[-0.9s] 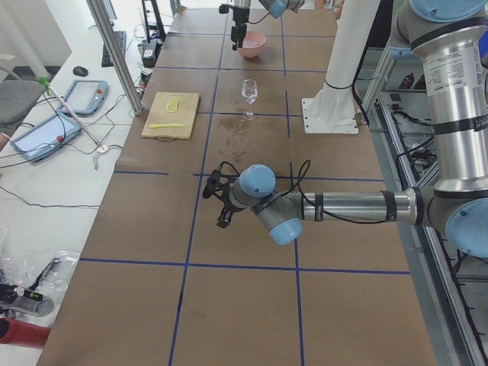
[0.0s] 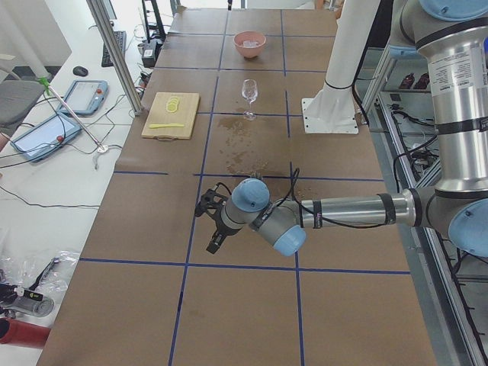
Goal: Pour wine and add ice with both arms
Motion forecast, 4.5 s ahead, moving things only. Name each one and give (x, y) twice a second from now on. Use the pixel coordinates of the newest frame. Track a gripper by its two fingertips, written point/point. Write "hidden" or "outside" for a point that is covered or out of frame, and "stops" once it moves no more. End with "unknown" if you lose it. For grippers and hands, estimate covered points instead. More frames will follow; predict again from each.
robot's left gripper: (211, 246)/(224, 224) (209, 251)/(221, 227) (212, 247)/(224, 222) (213, 252)/(226, 227) (213, 255)/(226, 230) (223, 258)/(233, 232) (229, 260)/(237, 233) (225, 265)/(234, 238) (223, 268)/(232, 241) (221, 267)/(231, 241)
robot's right gripper: (231, 10)/(232, 5) (233, 9)/(232, 3) (232, 8)/(231, 2) (233, 7)/(232, 1) (235, 7)/(234, 1) (237, 10)/(236, 3) (240, 11)/(239, 4) (242, 12)/(240, 5) (243, 15)/(241, 9) (243, 16)/(240, 11)

